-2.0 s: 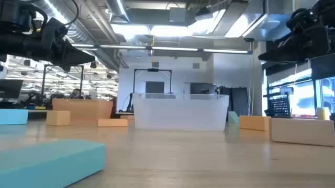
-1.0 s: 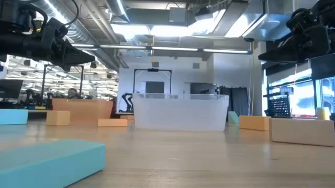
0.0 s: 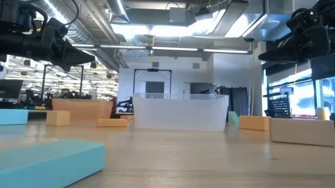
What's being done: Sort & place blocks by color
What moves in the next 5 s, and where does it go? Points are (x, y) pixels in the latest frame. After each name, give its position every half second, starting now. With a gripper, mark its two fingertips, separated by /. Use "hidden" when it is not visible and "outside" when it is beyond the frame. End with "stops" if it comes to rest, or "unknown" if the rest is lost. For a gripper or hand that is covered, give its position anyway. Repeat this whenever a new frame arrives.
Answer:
robot's left gripper: (94, 58)/(94, 58) (94, 58)/(94, 58) (94, 58)/(94, 58) (94, 58)/(94, 58) (91, 19)/(91, 19) (87, 11)/(87, 11) (92, 41)/(92, 41) (90, 55)/(90, 55) (83, 71)/(83, 71) (74, 78)/(74, 78) (70, 82)/(77, 73)
robot's right gripper: (258, 58)/(258, 58) (258, 60)/(258, 60) (259, 75)/(258, 75) (257, 73)/(256, 72) (255, 74)/(255, 74) (255, 74)/(255, 74) (258, 73)/(258, 73) (268, 66)/(267, 66) stops

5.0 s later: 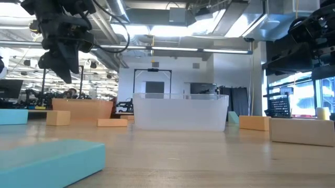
small orange block: (58, 118) (58, 118) (58, 118) (59, 118) (59, 118) (60, 118) (79, 96) (97, 76) (100, 78) (99, 84) hidden
robot's left gripper: (70, 82)/(77, 73) (63, 89)/(72, 80) (58, 107)/(72, 103) (58, 112)/(72, 110) (54, 122)/(68, 123) (59, 123)/(64, 125) (83, 105)/(87, 106) (106, 73)/(111, 74) (98, 81)/(104, 82) (96, 93)/(103, 94) (100, 92)/(107, 93)

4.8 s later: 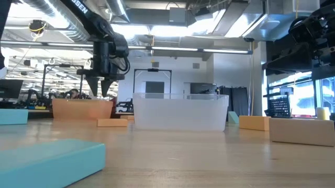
tan block: (302, 132) (302, 132) (302, 132) (302, 132) (302, 132) (302, 132) (302, 132) (302, 132) (302, 132) (285, 126) (241, 100)
robot's left gripper: (96, 96)/(104, 97) (112, 80)/(119, 80) (124, 67)/(129, 65) (126, 62)/(131, 59) (122, 48)/(126, 43) (103, 43)/(105, 37) (91, 35)/(90, 27) (81, 30)/(77, 21) (71, 24)/(63, 13) (42, 23)/(28, 14) outside
robot's right gripper: (268, 66)/(267, 66) (266, 65)/(265, 66) (261, 61)/(256, 67) (259, 47)/(253, 58) (256, 42)/(254, 54) (272, 40)/(266, 55) (304, 61)/(288, 76) (306, 98)/(290, 106) (308, 136)/(294, 134) (297, 149)/(292, 144) (235, 102)/(238, 104)

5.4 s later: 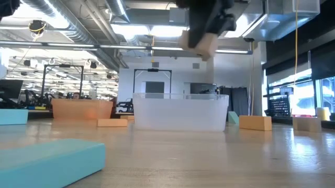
tan block: (198, 44) (192, 66) (190, 85) (184, 121) stops
flat orange block: (113, 123) (113, 123) (113, 123) (113, 123) (113, 123) (113, 123) (113, 123) (113, 123) (120, 123) stops
robot's left gripper: outside outside outside outside (54, 9)/outside (89, 42)/(87, 36) (105, 96)/(102, 96) (102, 112)/(102, 111) (111, 121)/(111, 121) (122, 106)/(120, 105) (115, 122)/(113, 125)
robot's right gripper: (192, 50)/(198, 55) (188, 70)/(194, 73) (186, 80)/(193, 82) (180, 76)/(187, 80) (161, 18)/(166, 29) outside outside outside outside outside outside

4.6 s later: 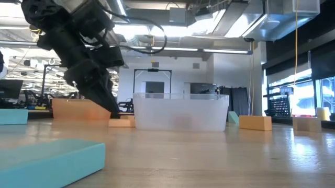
flat orange block: (122, 123) (122, 123) (122, 123) (121, 118) (111, 98) (98, 98) (84, 98) hidden hidden hidden hidden
orange plastic bin: (83, 109) (83, 109) (83, 109) (83, 109) (83, 109) (83, 109) (83, 109) (83, 109) (64, 103) (47, 106) (43, 108)
teal block: (13, 117) (13, 117) (13, 117) (13, 117) (13, 117) (13, 117) (13, 117) (13, 117) (13, 117) (3, 117) (0, 117)
robot's left gripper: (118, 112)/(116, 112) (115, 124)/(113, 127) (113, 129)/(111, 132) (113, 125)/(112, 127) (108, 92)/(111, 93) (95, 82)/(100, 83) (85, 95)/(90, 95) (81, 100)/(89, 101) (56, 103)/(62, 103) (53, 95)/(56, 95) (25, 83)/(13, 74)

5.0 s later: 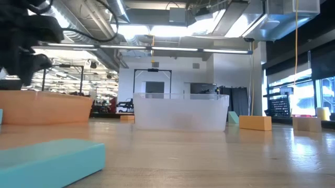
orange plastic bin: (43, 108) (55, 108) (61, 108) (65, 108) (70, 109) (73, 109) (73, 109) (77, 109) (79, 107) (57, 96) (42, 104)
robot's left gripper: (25, 83)/(13, 74) (32, 96)/(24, 96) (61, 84)/(63, 86) (37, 95)/(34, 94) (58, 94)/(61, 97) (73, 88)/(79, 92) (64, 96)/(65, 98) (67, 98)/(71, 103) (78, 94)/(82, 99) (71, 97)/(75, 97) (69, 78)/(72, 79)

